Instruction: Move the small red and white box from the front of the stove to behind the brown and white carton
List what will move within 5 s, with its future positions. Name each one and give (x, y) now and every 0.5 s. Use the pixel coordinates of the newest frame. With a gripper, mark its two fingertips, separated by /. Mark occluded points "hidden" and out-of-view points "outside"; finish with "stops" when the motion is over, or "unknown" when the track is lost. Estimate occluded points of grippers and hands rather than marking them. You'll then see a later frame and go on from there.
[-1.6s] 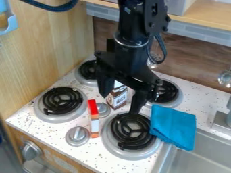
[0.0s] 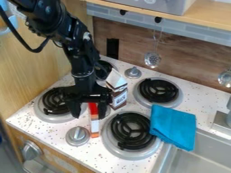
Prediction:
small red and white box: (94, 118) (94, 118) (93, 119) (92, 119) (89, 110) (83, 92) (86, 85) (92, 80) (99, 81) (106, 84) (108, 85)
black robot gripper: (77, 117)/(101, 118) (77, 119)/(102, 120) (80, 120)/(101, 121) (85, 121)/(98, 121) (83, 112)/(96, 112) (77, 94)/(89, 93) (80, 87)/(92, 85) (85, 81)/(97, 79) (92, 82)/(104, 80) (100, 84)/(111, 82) (97, 86)/(120, 82)

